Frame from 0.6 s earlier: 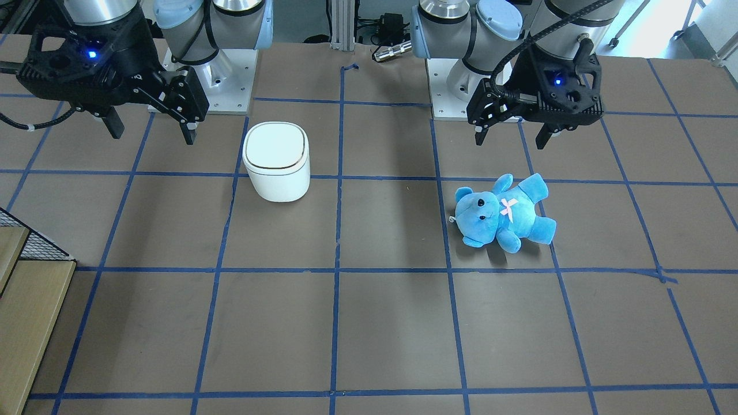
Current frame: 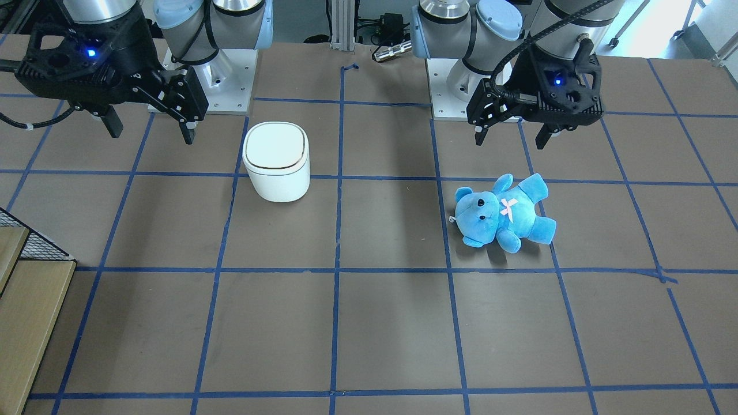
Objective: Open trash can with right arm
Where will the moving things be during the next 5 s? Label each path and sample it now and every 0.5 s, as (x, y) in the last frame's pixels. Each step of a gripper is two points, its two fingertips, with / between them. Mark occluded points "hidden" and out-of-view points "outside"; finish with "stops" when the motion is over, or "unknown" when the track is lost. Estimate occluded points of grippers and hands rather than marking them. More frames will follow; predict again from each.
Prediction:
white trash can lid: (276, 143) (276, 143) (276, 143) (276, 143) (276, 143) (278, 140) (283, 134) (287, 129) stops
robot's right gripper: (188, 140)/(122, 133) (190, 141)/(129, 135) (199, 132)/(181, 130) (241, 138)/(241, 138) (258, 147)/(258, 147) (260, 147)/(259, 147) (264, 140)/(239, 139) (225, 119)/(166, 113) (187, 122)/(123, 115) stops

